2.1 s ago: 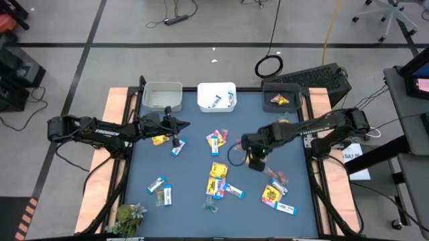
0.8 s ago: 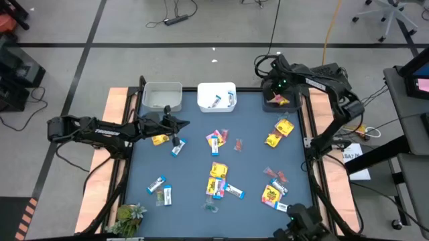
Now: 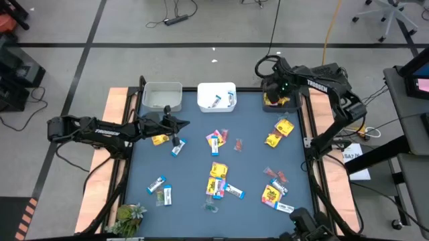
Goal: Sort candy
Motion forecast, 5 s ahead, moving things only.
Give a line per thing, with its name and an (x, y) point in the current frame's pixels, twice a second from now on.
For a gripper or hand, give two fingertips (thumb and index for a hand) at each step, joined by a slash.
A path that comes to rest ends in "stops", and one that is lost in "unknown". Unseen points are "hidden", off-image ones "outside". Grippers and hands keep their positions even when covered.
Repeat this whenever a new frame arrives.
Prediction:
blue and white candy bar: (156, 184) (156, 184) (156, 184) (156, 184) (156, 184) (156, 184) (156, 184) (157, 184) (158, 181) (159, 173) (161, 173)
robot's left gripper: (190, 122)/(190, 123) (189, 121)/(189, 121) (188, 125)/(189, 125) (180, 148)/(180, 148) (165, 163)/(165, 163) (159, 169)/(160, 174) (159, 174)/(160, 181) (160, 178)/(161, 184) (161, 179)/(161, 179) (171, 161)/(171, 162) (165, 167)/(163, 176)
robot's right gripper: (281, 96)/(281, 95) (280, 97)/(280, 97) (268, 88)/(268, 88) (248, 100)/(248, 100) (241, 113)/(241, 113) (239, 117)/(239, 117) stops

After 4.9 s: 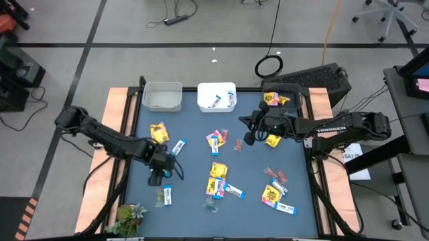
blue and white candy bar: (161, 172) (161, 175) hidden hidden hidden (206, 99) (210, 97) (208, 98) (207, 99) stops
blue and white candy bar: (178, 148) (178, 148) (178, 147) (182, 144) (188, 141) stops
robot's left gripper: (165, 167)/(164, 175) (163, 166)/(161, 176) (164, 167)/(164, 170) (184, 145)/(184, 147) (201, 124)/(201, 124) (209, 97)/(209, 97) (211, 96)/(211, 96) (210, 93)/(211, 95) (210, 101)/(211, 103) (202, 114)/(203, 118) (191, 112)/(192, 115)
robot's right gripper: (239, 119)/(239, 119) (239, 119)/(239, 119) (239, 119)/(239, 119) (239, 119)/(239, 119) (239, 119)/(239, 119) (239, 119)/(239, 119) (239, 119)/(239, 119) (240, 120)/(240, 120) (237, 130)/(238, 129) (236, 153)/(238, 145) (238, 149)/(239, 145)

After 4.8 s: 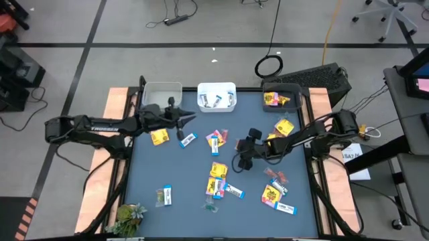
red candy in clear wrapper: (238, 145) (228, 137) (213, 124) (189, 106) (176, 99) (175, 98) (176, 102) stops
hand on the right: outside outside outside outside (377, 27)/(379, 31) (339, 20)/(342, 24) outside outside (258, 9)/(260, 12) (243, 29)/(245, 34) (221, 45)/(224, 48)
robot's left gripper: (195, 113)/(196, 116) (183, 109)/(184, 112) (173, 106)/(174, 108) (163, 100)/(165, 102) (162, 100)/(164, 102) (162, 100)/(164, 102) (162, 100)/(164, 103) (162, 101)/(164, 103) (162, 100)/(164, 103) (171, 108)/(173, 111) (187, 119)/(187, 123)
robot's right gripper: (237, 150)/(240, 144) (235, 144)/(235, 144) (212, 125)/(212, 125) (185, 107)/(185, 107) (174, 99)/(174, 99) (175, 99)/(175, 98) (174, 101)/(176, 98) (174, 100)/(175, 100) (182, 115)/(182, 115) (215, 122)/(215, 122) (234, 124)/(234, 124)

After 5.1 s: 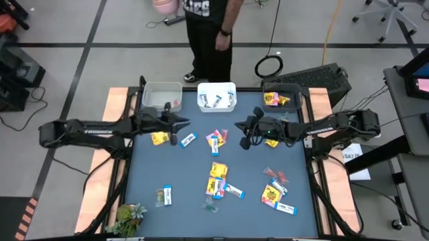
blue and white candy bar: (214, 145) (214, 145) (214, 145) (214, 145) (215, 144) (214, 129) (210, 107) (210, 100) stops
hand on the right: (216, 47)/(219, 50) (201, 68)/(205, 73) (216, 54)/(219, 58) (210, 26)/(214, 30) (200, 23)/(203, 27) (178, 22)/(181, 26) outside outside outside outside outside
robot's left gripper: (190, 121)/(191, 124) (202, 132)/(203, 136) (212, 133)/(213, 142) (214, 136)/(216, 144) (215, 138)/(216, 143) (213, 123)/(213, 124) (206, 94)/(207, 96) (205, 95)/(207, 98) (207, 97)/(208, 101) (206, 108)/(207, 111) (202, 116)/(203, 120)
robot's right gripper: (235, 124)/(235, 124) (235, 124)/(235, 124) (235, 124)/(235, 124) (235, 124)/(235, 124) (235, 124)/(235, 124) (235, 124)/(235, 124) (234, 124)/(234, 124) (235, 124)/(235, 124) (239, 126)/(239, 126) (260, 139)/(263, 135) (271, 144)/(278, 139)

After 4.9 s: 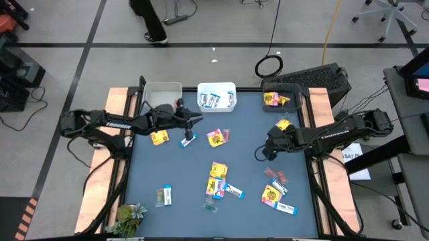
yellow candy packet: hidden hidden (264, 131) (268, 109) (271, 96) (276, 97) stops
red candy in clear wrapper: (271, 173) (271, 173) (271, 173) (271, 173) (271, 173) (271, 173) (271, 173) hidden hidden (246, 170) (231, 148)
robot's left gripper: (202, 115)/(203, 118) (201, 117)/(202, 120) (201, 118)/(202, 121) (201, 118)/(202, 121) (202, 118)/(202, 121) (201, 118)/(202, 121) (202, 118)/(202, 121) (202, 119)/(202, 122) (202, 119)/(202, 122) (200, 120)/(201, 123) (192, 121)/(192, 124)
robot's right gripper: (270, 144)/(276, 138) (272, 146)/(274, 144) (265, 135)/(265, 135) (275, 102)/(275, 102) (278, 100)/(279, 100) (277, 98)/(283, 95) (268, 140)/(272, 136) (270, 173)/(274, 168) (270, 179)/(274, 174) (260, 178)/(260, 178) (229, 149)/(229, 149)

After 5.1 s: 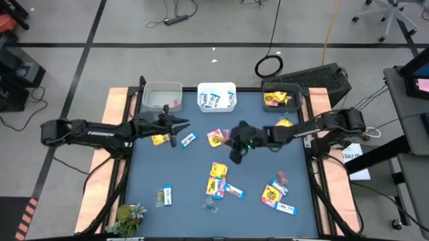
red candy in clear wrapper: (226, 141) (198, 120) (179, 101) (174, 96) (173, 99) stops
robot's left gripper: (189, 121)/(190, 124) (179, 120)/(180, 123) (178, 119)/(179, 123) (178, 120)/(179, 123) (178, 121)/(179, 124) (178, 121)/(179, 125) (179, 122)/(179, 125) (179, 123)/(179, 126) (180, 127)/(180, 130) (178, 149)/(177, 153) (165, 174)/(164, 177)
robot's right gripper: (224, 143)/(224, 143) (198, 119)/(198, 119) (181, 101)/(181, 101) (175, 97)/(175, 97) (176, 98)/(177, 96) (177, 99)/(179, 97) (175, 104)/(175, 104) (183, 115)/(183, 115) (214, 122)/(214, 122) (235, 123)/(235, 123) (235, 123)/(235, 123)

